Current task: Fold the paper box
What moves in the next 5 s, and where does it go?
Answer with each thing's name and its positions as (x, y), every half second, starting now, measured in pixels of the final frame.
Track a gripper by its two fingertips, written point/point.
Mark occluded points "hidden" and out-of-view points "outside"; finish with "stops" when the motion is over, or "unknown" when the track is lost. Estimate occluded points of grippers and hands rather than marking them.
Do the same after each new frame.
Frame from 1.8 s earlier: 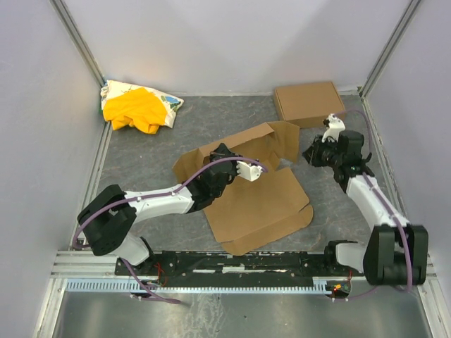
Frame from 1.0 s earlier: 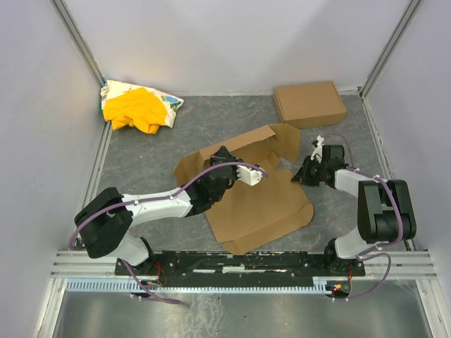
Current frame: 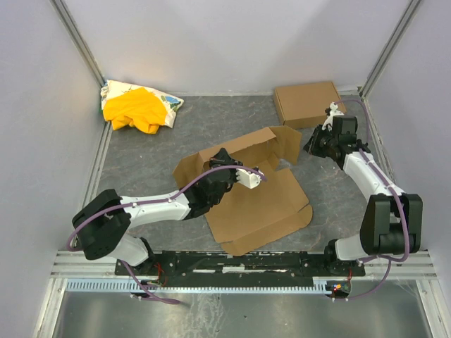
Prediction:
unfolded brown cardboard box: (247, 187) (247, 187) (247, 187) (247, 187) (251, 193) (254, 197) stops
robot's left gripper: (224, 150)/(224, 150) (224, 150)/(224, 150) (224, 150)/(224, 150) (225, 150)/(225, 151) (226, 153)/(226, 153) (231, 158)/(231, 158) stops
robot's right gripper: (304, 147)/(308, 148) (298, 146)/(306, 147) (295, 144)/(303, 144) (290, 147)/(292, 147) (284, 158)/(287, 157) (276, 175)/(282, 173) (277, 170)/(288, 166) (314, 149)/(333, 151) (308, 150)/(324, 151) (291, 150)/(300, 146) (284, 158)/(293, 152)

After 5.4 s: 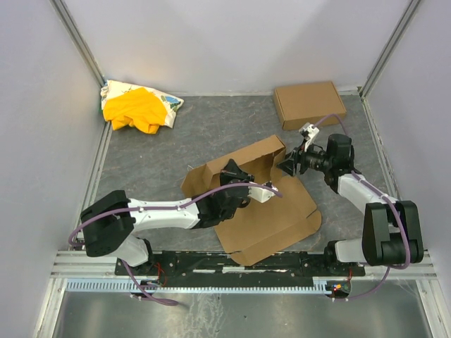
unfolded brown cardboard box: (253, 198) (252, 197) (252, 196) (252, 195) (249, 194) (244, 197) (233, 200) (232, 205) (245, 211) stops
robot's left gripper: (233, 162)/(233, 162) (231, 162)/(231, 162) (229, 163)/(229, 163) (231, 164)/(231, 164) (229, 163)/(229, 163) (229, 162)/(229, 162) (227, 159)/(227, 160) (223, 164)/(223, 164) (219, 174)/(219, 174) stops
robot's right gripper: (276, 165)/(284, 157) (273, 163)/(278, 158) (270, 158)/(273, 155) (264, 160)/(271, 155) (263, 152)/(263, 152) (264, 159)/(265, 158) (256, 173)/(261, 169) (255, 177)/(261, 173) (257, 179)/(262, 175) (261, 182)/(267, 178) (265, 185)/(273, 179)

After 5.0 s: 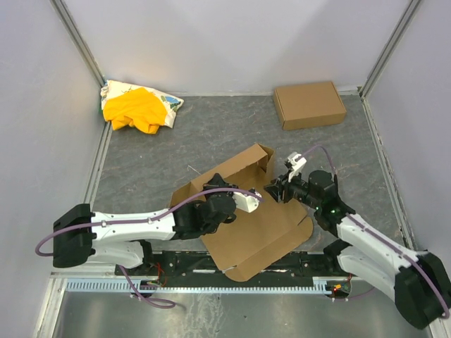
robot's left gripper: (219, 176)/(219, 176) (219, 176)/(219, 176) (219, 176)/(219, 176) (221, 176)/(221, 176) (221, 177)/(221, 177) (222, 179)/(222, 179) (224, 180)/(224, 180) (223, 180)/(223, 180) (222, 178)/(225, 185) (220, 169)/(232, 181) (196, 166)/(210, 172)
robot's right gripper: (264, 187)/(271, 181) (274, 176)/(288, 168) (268, 172)/(276, 163) (261, 171)/(267, 162) (259, 163)/(261, 161) (258, 162)/(259, 161) (257, 170)/(264, 167) (261, 170)/(261, 169) (257, 172)/(269, 168) (267, 175)/(281, 170) (269, 172)/(284, 167)

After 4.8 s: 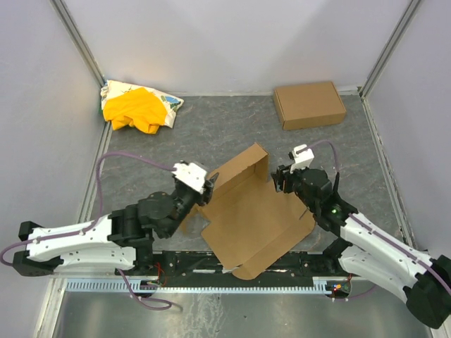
unfolded brown cardboard box: (250, 211) (250, 211) (250, 211) (250, 205) (251, 188) (262, 197) (260, 198) (259, 199) (257, 200) (255, 204) (252, 207)
robot's left gripper: (204, 164)/(219, 173) (193, 169)/(207, 175) (191, 173)/(204, 178) (187, 173)/(200, 177) (176, 172)/(198, 175) (193, 137)/(216, 140) (150, 148)/(169, 143) (173, 159)/(189, 157) (195, 162)/(210, 167) (202, 170)/(217, 177) (211, 170)/(226, 178)
robot's right gripper: (271, 172)/(286, 167) (269, 168)/(283, 164) (262, 167)/(273, 162) (266, 157)/(266, 157) (294, 150)/(295, 150) (302, 165)/(302, 165) (294, 158)/(294, 158) (294, 161)/(294, 161) (293, 161)/(293, 161) (290, 162)/(291, 162) (287, 170)/(287, 170)

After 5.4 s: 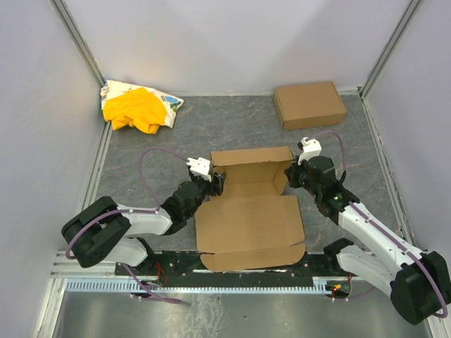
robot's left gripper: (209, 168)/(225, 174) (205, 168)/(217, 171) (211, 168)/(213, 168) (205, 172)/(213, 173) (206, 170)/(216, 172) (211, 165)/(221, 167) (214, 162)/(215, 162) (212, 161)/(218, 161) (206, 170)/(215, 170) (213, 171)/(214, 171) (201, 172)/(216, 173)

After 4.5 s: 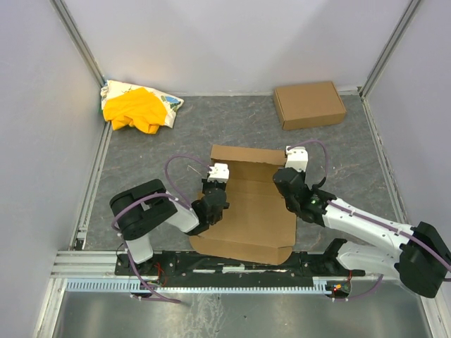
robot's left gripper: (213, 171)/(214, 171) (200, 172)/(215, 173) (180, 170)/(198, 168) (159, 172)/(177, 172) (151, 176)/(168, 174) (151, 177)/(168, 176) (149, 177)/(165, 176) (147, 177)/(162, 176) (149, 178)/(162, 176) (181, 201)/(197, 203) (195, 185)/(214, 189)
robot's right gripper: (287, 174)/(288, 174) (286, 174)/(286, 174) (277, 169)/(292, 169) (276, 165)/(293, 160) (283, 186)/(297, 183) (276, 179)/(285, 178) (284, 172)/(284, 172) (280, 173)/(289, 174) (283, 174)/(283, 174) (283, 174)/(283, 174) (279, 175)/(279, 175)

